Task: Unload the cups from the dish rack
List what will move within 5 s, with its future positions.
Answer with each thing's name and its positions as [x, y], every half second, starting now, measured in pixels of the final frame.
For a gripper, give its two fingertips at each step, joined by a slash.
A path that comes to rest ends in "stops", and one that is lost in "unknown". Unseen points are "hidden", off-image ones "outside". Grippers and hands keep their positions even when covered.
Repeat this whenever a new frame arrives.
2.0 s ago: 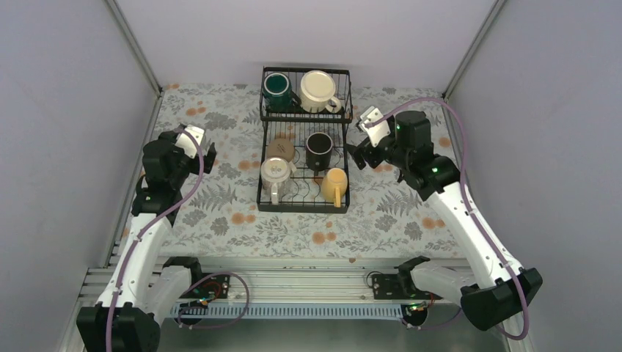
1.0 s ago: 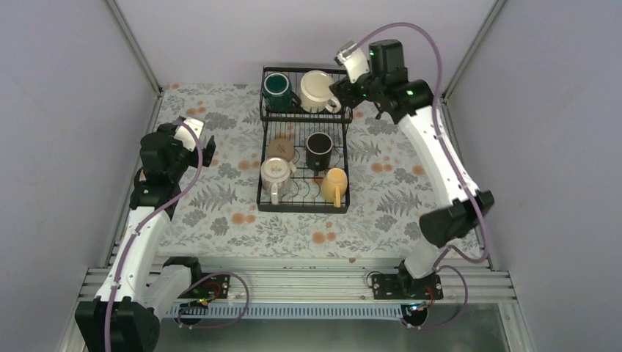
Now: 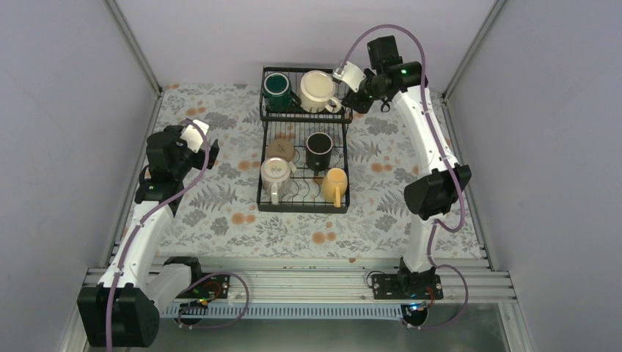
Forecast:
cream mug: [319, 91] [318, 91] [314, 91] [314, 90] [317, 83] [313, 81] [305, 93] [301, 104] [300, 105] [300, 104] [271, 104]
robot's left gripper: [184, 126]/[216, 141] [185, 128]/[217, 143] [187, 132]/[218, 147] [188, 134]/[219, 149] [190, 118]/[221, 136] [224, 92]/[251, 119] [255, 91]/[276, 110] [268, 85]/[292, 105] [278, 90]/[286, 96] [282, 92]/[284, 93] [244, 69]/[247, 71]
robot's right gripper: [343, 104]/[350, 92] [340, 105]/[346, 93] [329, 105]/[335, 95] [331, 100]/[334, 95] [332, 98]/[335, 94] [322, 101]/[324, 98] [324, 107]/[325, 105] [320, 118]/[320, 116] [318, 120]/[318, 119] [318, 122]/[318, 117] [318, 118]/[327, 106]

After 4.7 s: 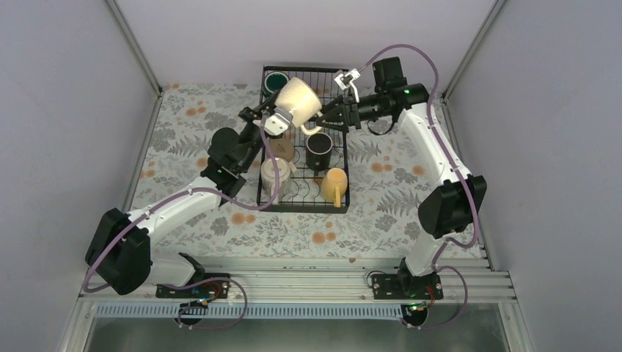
cream mug: [298, 103] [254, 104] [209, 105] [189, 115] [189, 128] stops
robot's left gripper: [278, 91]/[280, 92] [203, 48]/[205, 50] [180, 80]/[182, 82] [172, 98]/[173, 100] [177, 120]/[178, 122] [177, 122]/[178, 123] [177, 123]/[178, 124] [171, 117]/[182, 129] [161, 76]/[185, 96] [193, 68]/[220, 92] [218, 76]/[249, 101]
robot's right gripper: [317, 122]/[318, 115] [320, 102]/[332, 85] [303, 110]/[312, 90] [298, 101]/[308, 81] [291, 102]/[301, 82] [291, 99]/[301, 80] [290, 100]/[299, 83] [289, 99]/[295, 87] [292, 95]/[294, 91] [296, 84]/[298, 80] [317, 81]/[319, 78]

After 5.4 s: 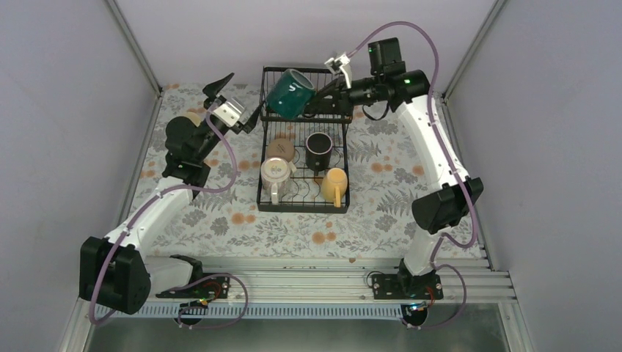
dark green mug: [291, 94] [300, 91] [301, 96] [302, 95] [273, 113] [236, 137] [199, 161] [174, 180] [172, 178] [172, 175] [173, 172]
robot's left gripper: [234, 75]/[263, 101] [247, 80]/[275, 107] [264, 71]/[288, 96] [284, 83]/[289, 89] [283, 84]/[285, 86] [245, 59]/[247, 61] [187, 122]/[188, 124] [165, 170]/[165, 172] [166, 163]/[167, 165] [163, 158]/[167, 164] [150, 115]/[165, 130]
robot's right gripper: [311, 102]/[312, 100] [320, 99]/[320, 97] [318, 107]/[318, 106] [317, 107]/[317, 106] [315, 111]/[315, 106] [319, 109]/[334, 94] [331, 98]/[351, 77] [316, 148]/[330, 121] [310, 169]/[321, 143] [310, 170]/[321, 144] [313, 179]/[323, 154]

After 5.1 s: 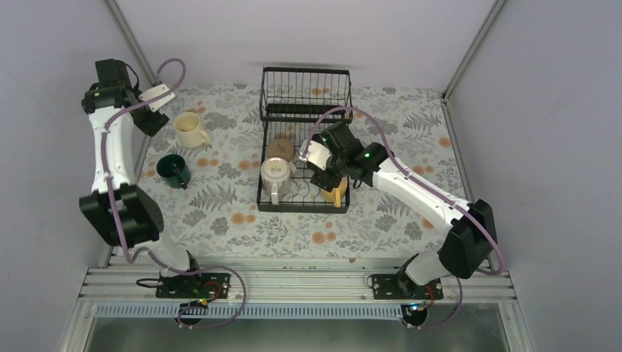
yellow mug: [334, 186] [334, 186] [334, 186] [333, 185] [330, 181] [329, 179] [328, 177] [318, 156] [303, 125] [300, 113] [301, 113]
robot's left gripper: [149, 108]/[165, 124] [151, 90]/[184, 111] [154, 91]/[187, 111] [151, 91]/[186, 110] [155, 94]/[189, 113] [157, 95]/[191, 114] [165, 95]/[198, 115] [205, 100]/[235, 127] [237, 109]/[262, 140] [258, 105]/[278, 134] [275, 104]/[291, 126]
robot's right gripper: [313, 180]/[324, 155] [331, 179]/[345, 159] [337, 199]/[351, 180] [336, 198]/[349, 184] [337, 188]/[346, 177] [338, 187]/[345, 179] [338, 184]/[341, 181] [333, 168]/[335, 165] [321, 133]/[323, 130] [320, 120]/[322, 119] [318, 121]/[319, 119]

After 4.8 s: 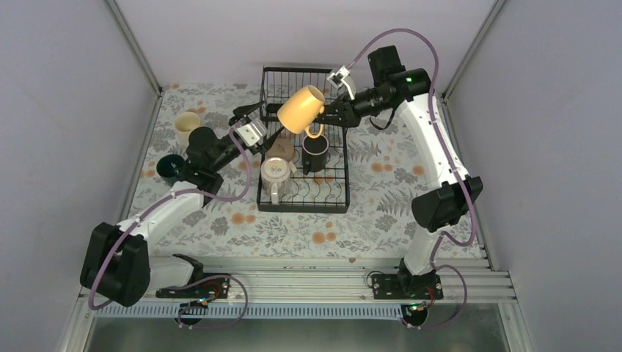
yellow mug: [301, 110] [300, 117] [303, 116] [293, 95] [247, 104] [203, 141] [211, 170] [219, 175] stops
robot's left gripper: [264, 103]/[283, 127] [283, 107]/[294, 122] [287, 106]/[289, 108] [283, 90]/[285, 92] [216, 62]/[217, 65] [194, 123]/[195, 125] [206, 160]/[206, 162] [216, 160]/[217, 161] [213, 163]/[213, 164] [212, 163]/[213, 165] [210, 154]/[215, 166]
robot's right gripper: [319, 120]/[320, 118] [316, 126]/[317, 125] [315, 128]/[317, 126] [314, 130]/[324, 118] [327, 145]/[343, 127] [330, 156]/[346, 134] [330, 172]/[347, 148] [333, 173]/[350, 148] [336, 178]/[353, 153] stops

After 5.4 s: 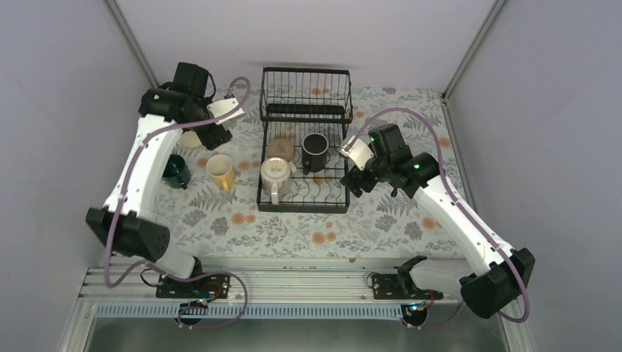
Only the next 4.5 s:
white patterned mug: [276, 179] [276, 179] [277, 178] [279, 178] [283, 178] [288, 180] [290, 181] [304, 183] [317, 186] [327, 188]
robot's left gripper: [217, 119]/[229, 141] [250, 162]/[264, 183] [262, 164]/[275, 178] [261, 161]/[278, 180] [271, 161]/[287, 180] [280, 158]/[294, 179] [261, 153]/[278, 177] [273, 187]/[284, 210] [302, 198]/[304, 222] [316, 202]/[315, 222]
robot's right gripper: [341, 182]/[360, 157] [347, 174]/[369, 152] [350, 171]/[374, 150] [349, 172]/[372, 151] [348, 175]/[371, 154] [348, 178]/[370, 157] [348, 180]/[370, 159] [347, 180]/[369, 159] [347, 181]/[369, 161] [361, 175]/[385, 157]

